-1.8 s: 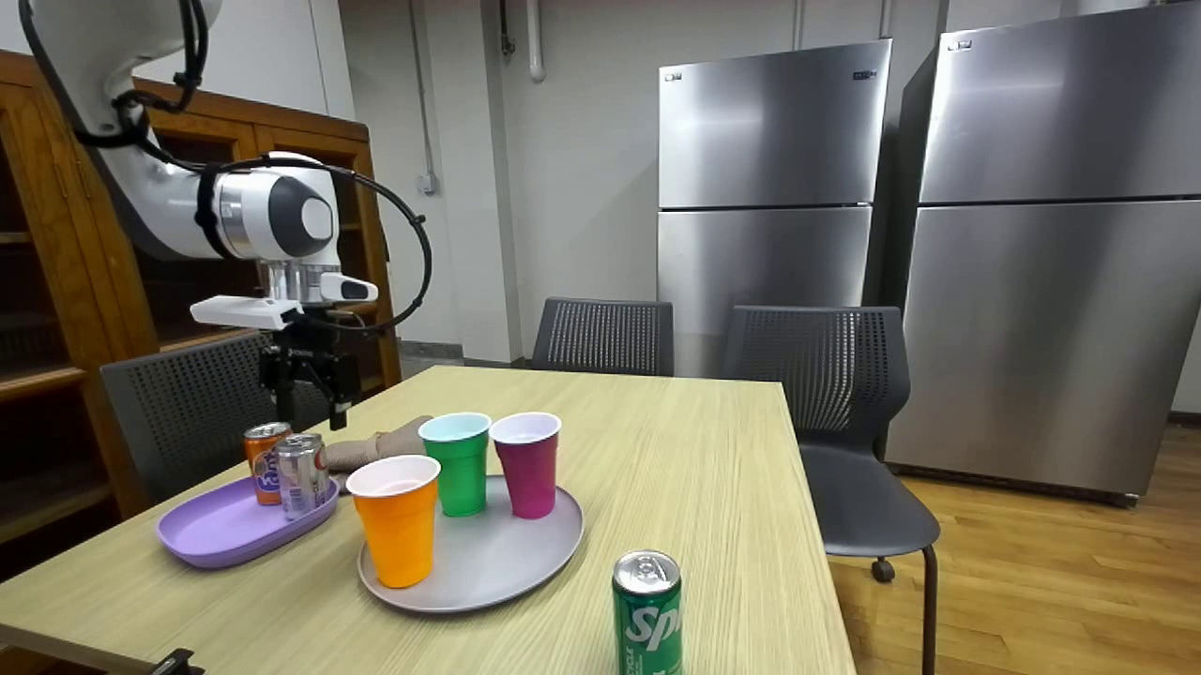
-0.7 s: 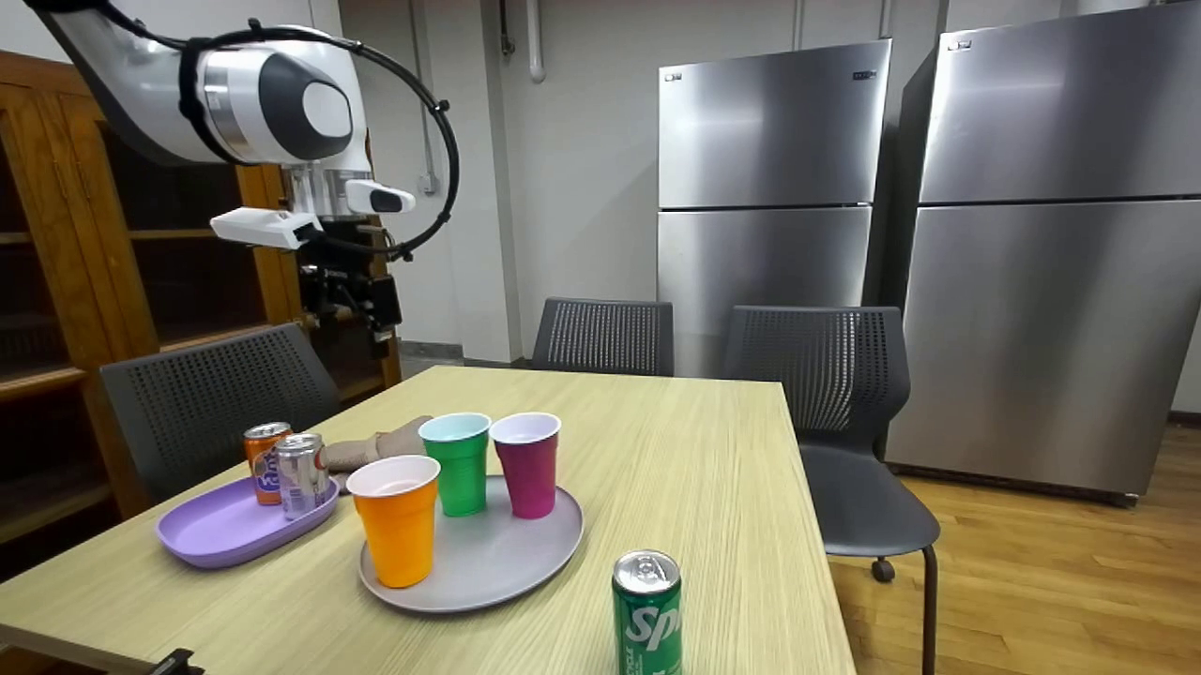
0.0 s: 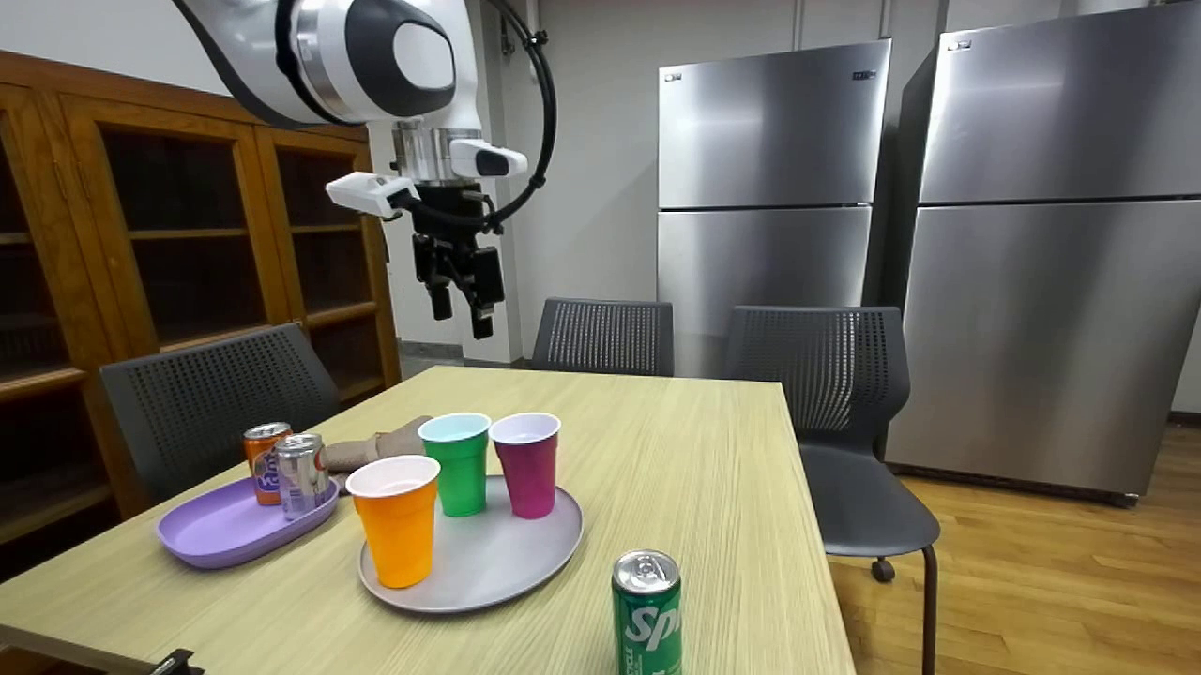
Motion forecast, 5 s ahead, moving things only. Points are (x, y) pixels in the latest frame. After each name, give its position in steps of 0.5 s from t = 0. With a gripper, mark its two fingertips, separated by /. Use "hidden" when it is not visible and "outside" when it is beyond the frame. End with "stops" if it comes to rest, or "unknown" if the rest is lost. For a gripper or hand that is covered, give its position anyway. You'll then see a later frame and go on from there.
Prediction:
gripper: (485, 335)/(444, 319) (550, 340)/(512, 320) (601, 349)/(563, 326) (643, 375)/(605, 346) (668, 420)/(630, 383) (672, 469)/(634, 426) (667, 552)/(636, 494) (661, 628)/(636, 557) stops

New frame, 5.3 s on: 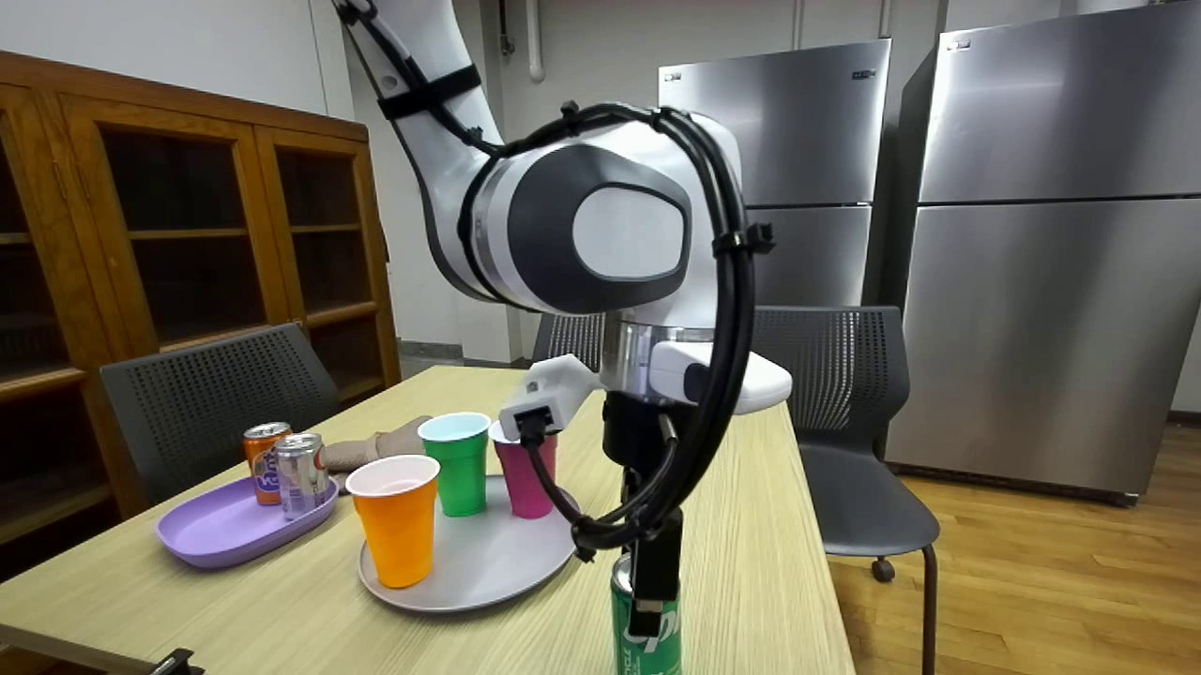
green Sprite can: (647, 624) (647, 624) (647, 624) (647, 611) (647, 598) (628, 533) (607, 459) (574, 391) (526, 348) (462, 322) (370, 319)
gripper: (648, 633)/(632, 561) (655, 624)/(643, 554) (659, 630)/(647, 565) (656, 627)/(648, 580) (657, 604)/(645, 561) (669, 540)/(646, 506) (638, 451)/(611, 429) (590, 380)/(563, 366) (542, 333)/(513, 322) (482, 306)/(452, 295) (397, 296)/(364, 286)

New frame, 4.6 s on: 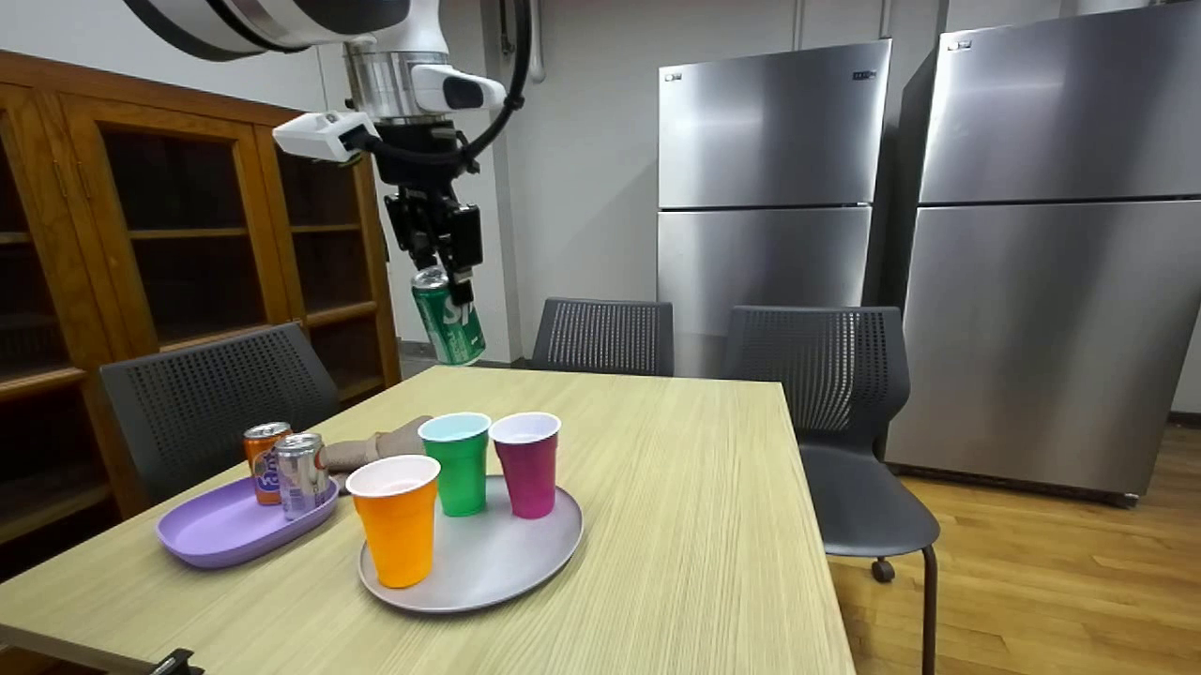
green Sprite can: (448, 317) (350, 319) (254, 330) (180, 352) (150, 381) (151, 410) (165, 424) (189, 440) (213, 455) (229, 468) (236, 479)
gripper: (467, 302)/(437, 292) (377, 297)/(343, 287) (276, 310)/(236, 302) (201, 327)/(152, 323) (176, 356)/(125, 353) (182, 386)/(132, 383) (194, 401)/(146, 397) (215, 420)/(172, 416) (242, 434)/(203, 430) (252, 450)/(215, 446) (259, 459)/(224, 455)

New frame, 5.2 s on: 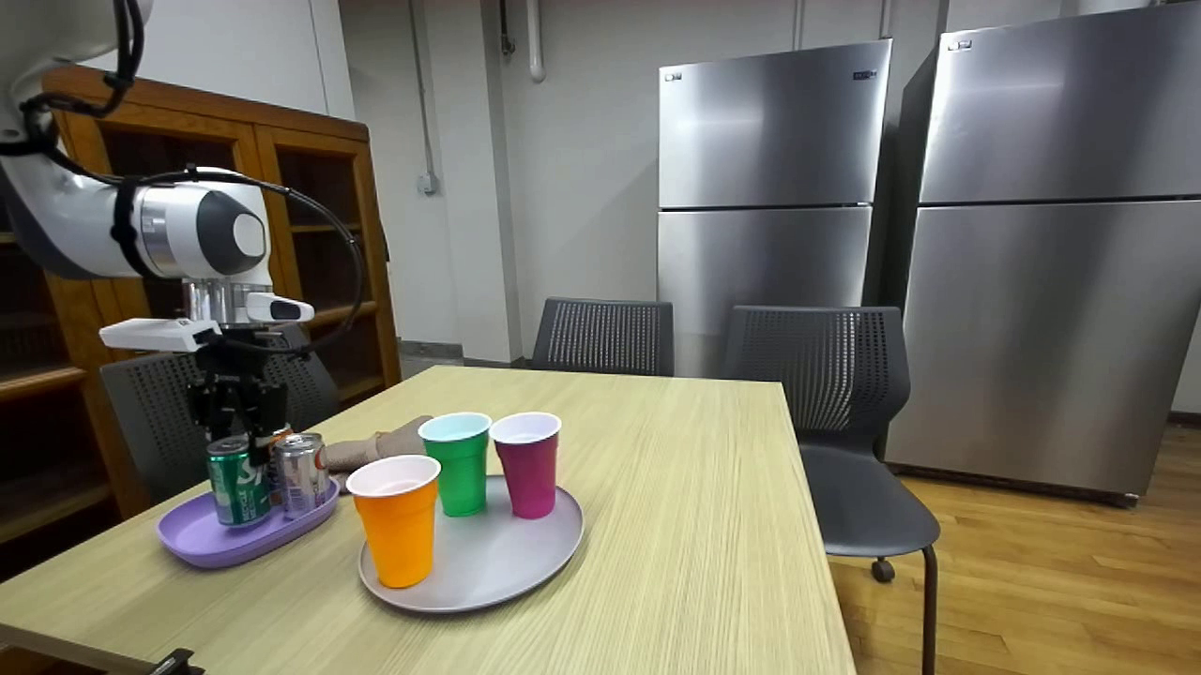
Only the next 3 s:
gripper: (261, 462)/(226, 458) (269, 463)/(225, 459) (269, 458)/(216, 453) (259, 446)/(206, 442) (261, 420)/(207, 416) (283, 391)/(230, 385) (324, 372)/(276, 365)

